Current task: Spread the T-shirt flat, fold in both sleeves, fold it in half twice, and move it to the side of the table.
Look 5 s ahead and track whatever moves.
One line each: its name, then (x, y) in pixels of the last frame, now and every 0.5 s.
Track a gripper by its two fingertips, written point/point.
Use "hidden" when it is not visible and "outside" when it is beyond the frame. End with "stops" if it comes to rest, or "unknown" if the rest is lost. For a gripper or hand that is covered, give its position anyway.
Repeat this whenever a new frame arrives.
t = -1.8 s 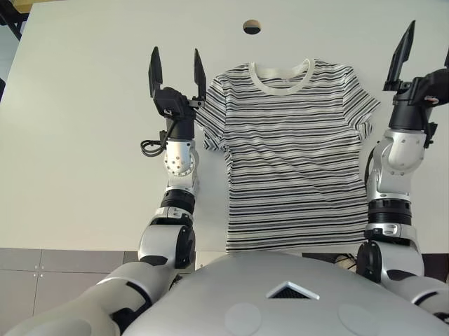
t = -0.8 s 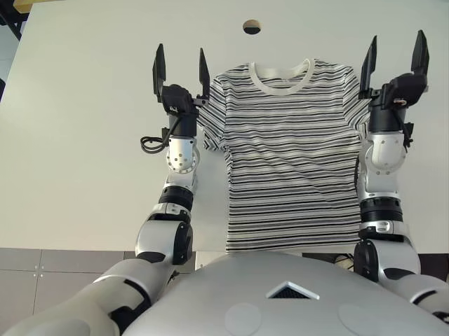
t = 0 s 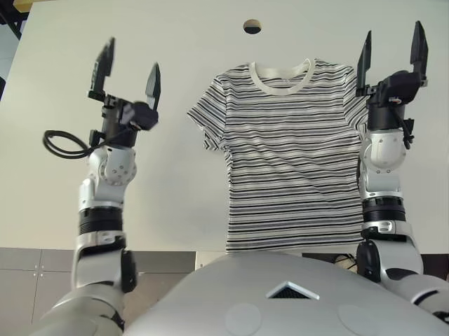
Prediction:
left gripper: (113, 37)/(156, 62) (177, 103)/(178, 127) (203, 90)/(199, 118) (207, 97)/(204, 114) (206, 101)/(204, 106) (229, 99)/(227, 103) (249, 96)/(248, 104) (249, 75)/(254, 93) (232, 42)/(244, 68) (229, 44)/(243, 69) (229, 47)/(242, 72)
right gripper: (370, 30)/(418, 20) (373, 30)/(425, 16) (368, 39)/(418, 26) (376, 39)/(426, 28) (376, 45)/(424, 34) (380, 47)/(428, 36) (396, 51)/(434, 44) (419, 77)/(439, 63) (398, 113)/(411, 85) (367, 103)/(378, 77) (353, 103)/(361, 83)

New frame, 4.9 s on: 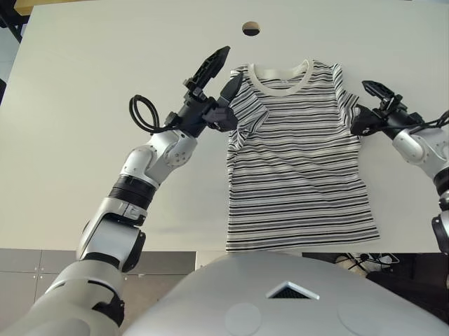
left gripper: (229, 47)/(243, 72) (228, 47)/(242, 73) (226, 46)/(240, 72) (218, 54)/(233, 78) (218, 61)/(232, 84) (219, 63)/(233, 86) (221, 64)/(234, 87) (222, 66)/(234, 89) (219, 72)/(232, 94) (217, 78)/(229, 99) (217, 81)/(229, 102)
right gripper: (354, 104)/(363, 82) (351, 97)/(353, 89) (349, 96)/(349, 90) (367, 107)/(372, 93) (371, 115)/(377, 91) (358, 107)/(364, 81) (350, 105)/(353, 90) (346, 104)/(344, 98) (347, 94)/(345, 89) (323, 104)/(321, 98) (308, 108)/(310, 85)

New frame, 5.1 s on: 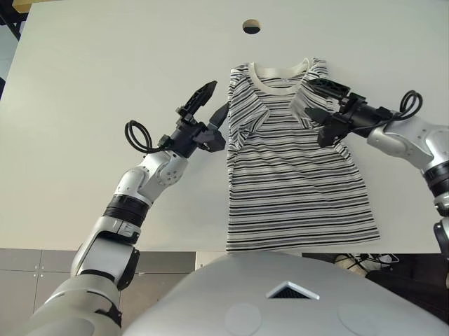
black and white striped T-shirt: (292, 162) (292, 162) (291, 162) (290, 162) (289, 162) (289, 160) (288, 143) (286, 115) (286, 106) (286, 105) (288, 102)
left gripper: (217, 81)/(229, 102) (204, 109)/(220, 134) (220, 151)/(227, 173) (237, 193)/(235, 211) (242, 219)/(237, 231) (236, 215)/(233, 220) (233, 171)/(231, 175) (227, 105)/(226, 109) (225, 78)/(225, 83) (222, 79)/(227, 90) (195, 47)/(230, 53)
right gripper: (304, 109)/(307, 82) (377, 97)/(430, 48) (367, 146)/(395, 105) (358, 194)/(359, 162) (349, 225)/(339, 205) (345, 223)/(341, 215) (345, 178)/(343, 172) (342, 102)/(344, 96) (336, 71)/(341, 64) (334, 78)/(347, 66) (341, 57)/(362, 43)

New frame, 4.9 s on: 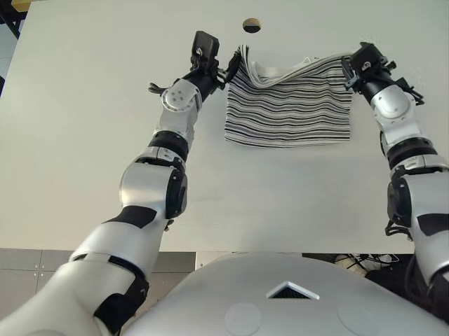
black and white striped T-shirt: (288, 102) (288, 103) (282, 116) (276, 134) (274, 143) (280, 134) (287, 131) (279, 139) (276, 142) stops
left gripper: (205, 45)/(239, 52) (155, 56)/(194, 60) (151, 52)/(196, 60) (147, 49)/(197, 60) (134, 48)/(185, 59) (140, 49)/(191, 61) (163, 73)/(202, 92) (196, 128)/(211, 160) (235, 158)/(234, 193) (249, 156)/(244, 188) (253, 161)/(248, 181)
right gripper: (343, 58)/(364, 44) (333, 55)/(352, 37) (319, 120)/(326, 103) (284, 168)/(283, 150) (255, 141)/(256, 120) (282, 103)/(287, 85) (310, 112)/(319, 95) (340, 141)/(345, 125) (333, 167)/(333, 150) (324, 171)/(315, 145) (318, 169)/(309, 149)

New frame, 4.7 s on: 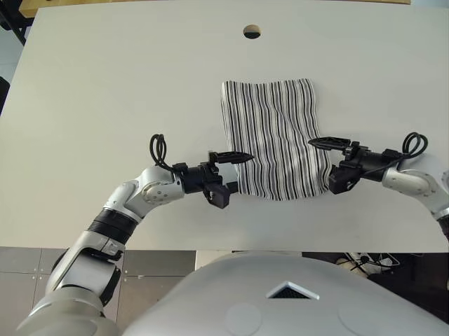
black and white striped T-shirt: (275, 141) (275, 139) (276, 141) (274, 138) (269, 123) (269, 115) (271, 112) (274, 108) (309, 82) (418, 105) (416, 106)
left gripper: (254, 157)/(248, 185) (252, 163)/(248, 178) (248, 171)/(245, 175) (242, 157)/(239, 162) (234, 125)/(234, 130) (210, 100)/(220, 105) (177, 81)/(203, 87) (144, 63)/(186, 69) (138, 53)/(181, 50) (135, 65)/(178, 61) (167, 59)/(216, 64)
right gripper: (321, 170)/(308, 142) (317, 169)/(310, 154) (313, 173)/(310, 169) (311, 161)/(308, 157) (307, 124)/(304, 119) (294, 107)/(297, 98) (277, 104)/(288, 89) (260, 101)/(280, 79) (314, 69)/(343, 56) (422, 107)/(445, 93) (305, 48)/(338, 37)

